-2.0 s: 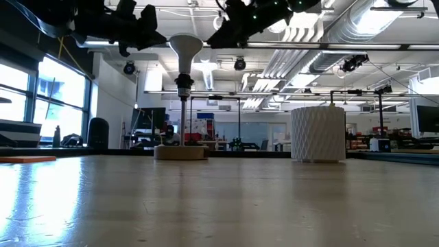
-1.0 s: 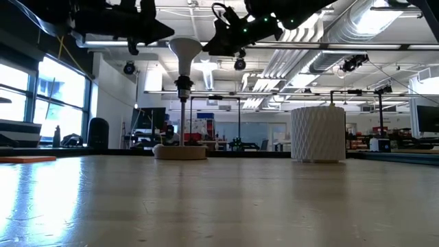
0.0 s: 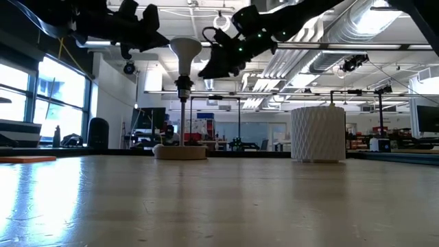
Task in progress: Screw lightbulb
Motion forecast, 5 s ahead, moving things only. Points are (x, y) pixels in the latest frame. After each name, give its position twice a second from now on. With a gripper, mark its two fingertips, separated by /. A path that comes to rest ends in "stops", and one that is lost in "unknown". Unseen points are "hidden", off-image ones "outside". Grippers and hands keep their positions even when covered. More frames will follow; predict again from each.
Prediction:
white light bulb: (185, 55) (185, 55) (188, 55) (189, 55) (191, 55) (192, 54) (192, 54) (191, 54) (189, 55) (194, 53) (209, 49)
robot's left gripper: (168, 42)/(168, 42) (165, 43)/(165, 43) (175, 39)/(175, 39) (167, 39)/(167, 39) (177, 44)/(177, 44) (178, 42)/(178, 42) (177, 42)/(177, 42) (177, 42)/(177, 42) (176, 43)/(176, 43) (176, 43)/(176, 43) (161, 40)/(161, 40)
robot's right gripper: (197, 72)/(201, 75) (209, 46)/(211, 48) (203, 51)/(204, 52) (215, 51)/(215, 51) (208, 49)/(208, 50) (209, 54)/(210, 55) (211, 61)/(212, 62) (200, 74)/(202, 78) (182, 70)/(185, 76) (176, 64)/(178, 67) (193, 42)/(195, 44)

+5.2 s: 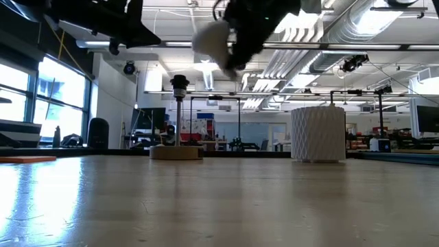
white light bulb: (215, 47) (343, 117) (394, 145) stops
robot's left gripper: (160, 42)/(160, 42) (162, 35)/(162, 35) (162, 29)/(162, 29) (155, 16)/(155, 16) (137, 27)/(137, 27) (113, 33)/(113, 33) (113, 40)/(113, 40) (113, 47)/(113, 47) (109, 39)/(109, 39) (109, 43)/(109, 43) (111, 45)/(111, 45)
robot's right gripper: (218, 62)/(217, 65) (390, 152)/(382, 155) outside/(436, 152) (391, 71)/(384, 87) (330, 9)/(322, 18) (346, 20)/(344, 22) (361, 38)/(359, 40) (356, 49)/(354, 50) (412, 18)/(408, 20) (416, 22)/(412, 24) (347, 65)/(346, 66)

